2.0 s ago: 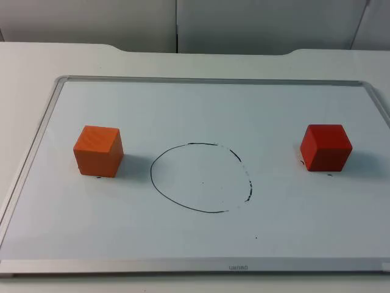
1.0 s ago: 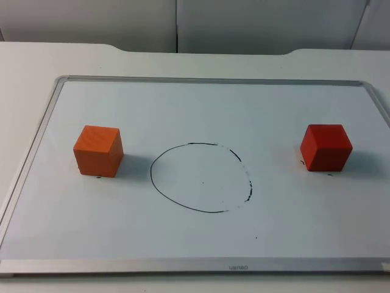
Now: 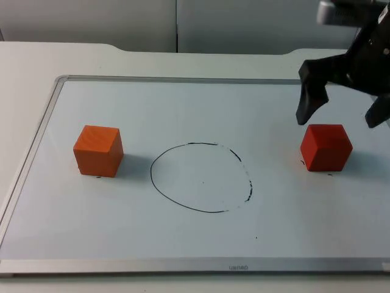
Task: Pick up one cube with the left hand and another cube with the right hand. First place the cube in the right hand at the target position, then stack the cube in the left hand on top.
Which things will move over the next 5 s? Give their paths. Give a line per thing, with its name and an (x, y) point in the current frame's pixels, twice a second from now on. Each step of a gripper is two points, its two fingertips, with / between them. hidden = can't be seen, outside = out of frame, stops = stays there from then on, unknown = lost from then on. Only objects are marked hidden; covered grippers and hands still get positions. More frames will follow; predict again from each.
red cube: (326, 148) (326, 148) (326, 148) (329, 145) (333, 140) hidden hidden hidden hidden hidden hidden
robot's left gripper: outside outside outside outside outside outside outside (44, 112)/(100, 109) (68, 135)/(123, 142) (74, 142)/(128, 149) (75, 146)/(129, 152)
robot's right gripper: (329, 110)/(387, 111) (317, 128)/(367, 129) (323, 129)/(362, 129) (329, 136)/(359, 136) (360, 85)/outside outside outside outside outside outside outside

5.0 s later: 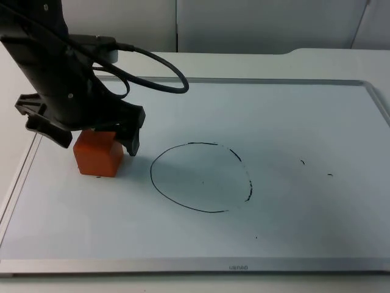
red cube: hidden hidden hidden (368, 0) (253, 101) (225, 148) (215, 156) (210, 159) (208, 165) stops
orange cube: (99, 151) (96, 151) (80, 104) (63, 65) (65, 64) (64, 63) (68, 60) (68, 59) (68, 59) (79, 66) (105, 83)
robot's left gripper: (75, 146)/(129, 152) (87, 154)/(116, 156) (68, 104)/(101, 108) (49, 65)/(90, 78) (52, 63)/(95, 79) (50, 62)/(93, 78) (54, 57)/(97, 73) (55, 57)/(97, 73) (54, 56)/(97, 73) (54, 56)/(97, 73) (64, 59)/(106, 75)
robot's right gripper: outside outside outside outside (247, 93)/(275, 82) (218, 136)/(243, 122) (210, 148)/(235, 135) (205, 154)/(230, 141) (204, 159)/(229, 146) (193, 147)/(232, 127) (205, 10)/outside

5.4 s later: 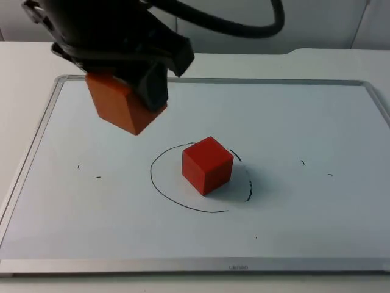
orange cube: (126, 96) (205, 113) (216, 124) (211, 128) (209, 135) (209, 142) stops
robot's left gripper: (114, 95)/(150, 111) (198, 106)/(229, 123) (211, 118)/(238, 137) (201, 124)/(225, 144) (206, 126)/(230, 146) (204, 140)/(227, 159) (199, 137)/(233, 164) (202, 59)/(245, 88) outside outside outside

